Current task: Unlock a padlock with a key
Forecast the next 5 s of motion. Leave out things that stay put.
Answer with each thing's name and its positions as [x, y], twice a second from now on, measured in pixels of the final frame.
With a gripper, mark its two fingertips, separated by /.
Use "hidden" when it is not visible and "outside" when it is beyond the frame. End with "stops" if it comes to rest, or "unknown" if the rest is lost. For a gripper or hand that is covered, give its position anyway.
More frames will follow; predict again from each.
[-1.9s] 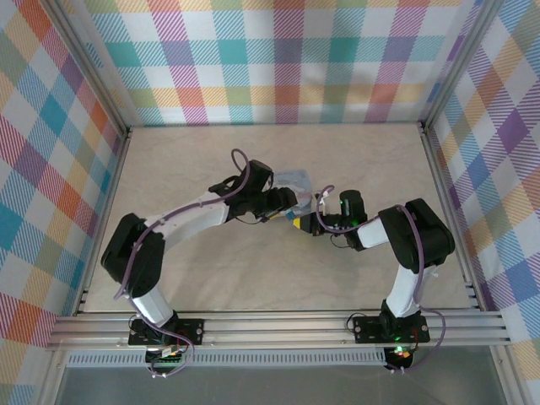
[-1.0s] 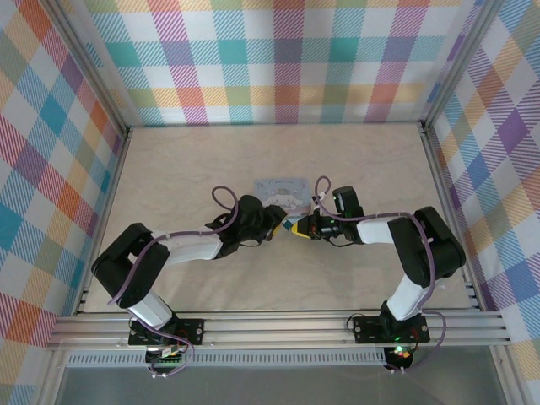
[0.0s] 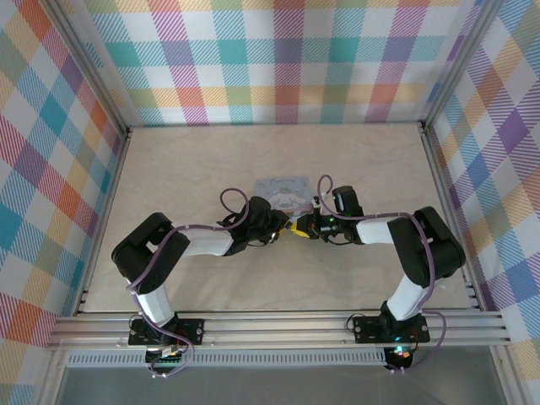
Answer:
robot's left gripper: [286, 224]/[290, 219] [288, 220]/[289, 219] [289, 220]/[289, 219] [288, 221]/[289, 221] [289, 222]/[289, 221] [289, 222]/[290, 221] [290, 222]/[290, 221] [289, 220]/[289, 220] [288, 218]/[288, 218] [283, 220]/[288, 214] [250, 206]/[264, 193]
robot's right gripper: [292, 226]/[292, 226] [293, 220]/[298, 224] [309, 209]/[324, 207] [307, 235]/[322, 214] [300, 243]/[309, 223] [296, 232]/[301, 219] [296, 226]/[297, 222] [296, 222]/[296, 222] [294, 221]/[294, 221] stops

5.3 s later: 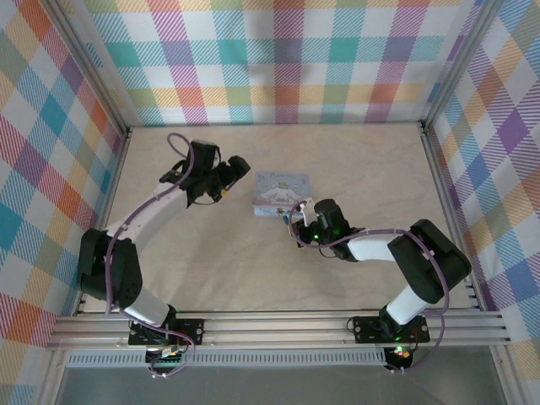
light blue cartoon tin box: [282, 195] [282, 195] [282, 195] [280, 198] [278, 201] [275, 203] stops
small blue padlock: [284, 218] [285, 219] [286, 219] [290, 224] [292, 226] [292, 226] [291, 226] stops
robot's left gripper: [228, 185]/[247, 170] [241, 175]/[264, 166] [250, 178]/[270, 172] [245, 186]/[265, 179] [234, 198]/[254, 191] [231, 202]/[251, 194] stops
robot's right gripper: [290, 223]/[290, 223] [291, 223]/[291, 223] [292, 223]/[292, 223] [295, 228]/[295, 228] [298, 230]/[299, 230] [301, 226]/[310, 224] [294, 219]/[301, 218] [292, 220]/[297, 220] [290, 218]/[295, 218] [289, 217]/[293, 217] [288, 217]/[289, 217]

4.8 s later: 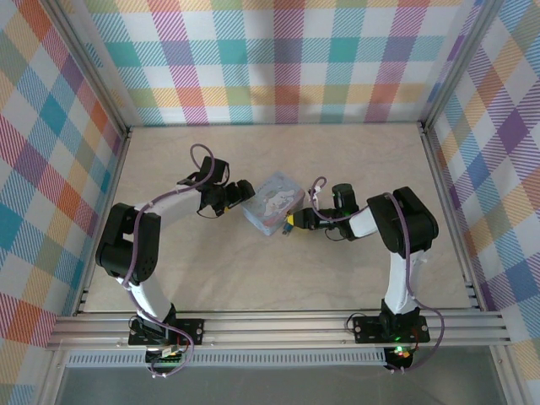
small blue padlock: [288, 225] [287, 224] [290, 222] [295, 215] [291, 213] [291, 213] [290, 215] [290, 217] stops
small silver key: [285, 233] [283, 232] [287, 230] [293, 224] [290, 220] [290, 220] [289, 222] [288, 224] [286, 227] stops
robot's right gripper: [288, 217]/[291, 217] [289, 217]/[289, 217] [294, 213]/[294, 213] [299, 208]/[299, 208] [303, 205]/[304, 205] [298, 204]/[303, 204] [290, 197]/[295, 196] [287, 199]/[291, 199] [288, 208]/[290, 207] stops

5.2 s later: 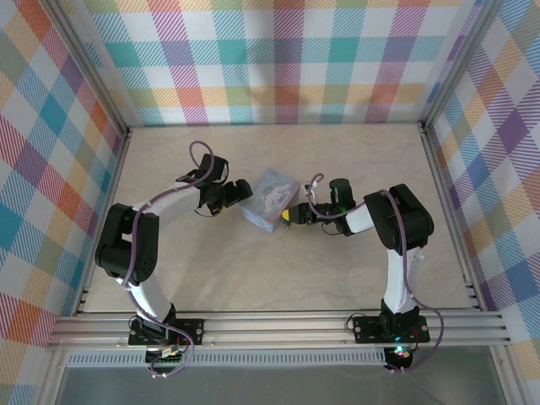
small blue padlock: [287, 220] [286, 223] [286, 226] [287, 223] [289, 217] [289, 215] [295, 209] [301, 203] [311, 223] [310, 256] [309, 263]
small silver key: [286, 229] [285, 232] [285, 235] [285, 231] [287, 225] [286, 224] [292, 217] [298, 211] [308, 232] [310, 265] [310, 272]
robot's left gripper: [226, 202]/[248, 194] [225, 202]/[247, 193] [225, 201]/[247, 193] [225, 202]/[246, 194] [220, 205]/[243, 197] [240, 190]/[264, 187] [263, 203]/[286, 201] [262, 204]/[285, 202] [240, 186]/[267, 183] [214, 185]/[244, 181] [201, 186]/[233, 182]
robot's right gripper: [282, 212]/[287, 211] [283, 217]/[286, 216] [284, 218]/[285, 218] [287, 216]/[287, 216] [291, 207]/[291, 207] [290, 207]/[290, 207] [293, 204]/[293, 205] [304, 195]/[304, 195] [314, 209]/[314, 209] [310, 252]/[310, 252] [306, 250]/[311, 251]

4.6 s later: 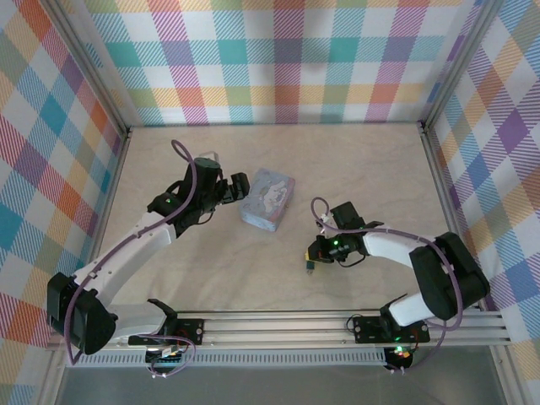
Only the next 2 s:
robot's left gripper: [211, 184]/[241, 180] [198, 185]/[230, 180] [171, 187]/[204, 182] [157, 207]/[188, 202] [166, 203]/[195, 202]
robot's right gripper: [309, 255]/[309, 255] [306, 243]/[312, 244] [333, 208]/[355, 207] [359, 207]/[387, 209] [354, 193]/[382, 192]

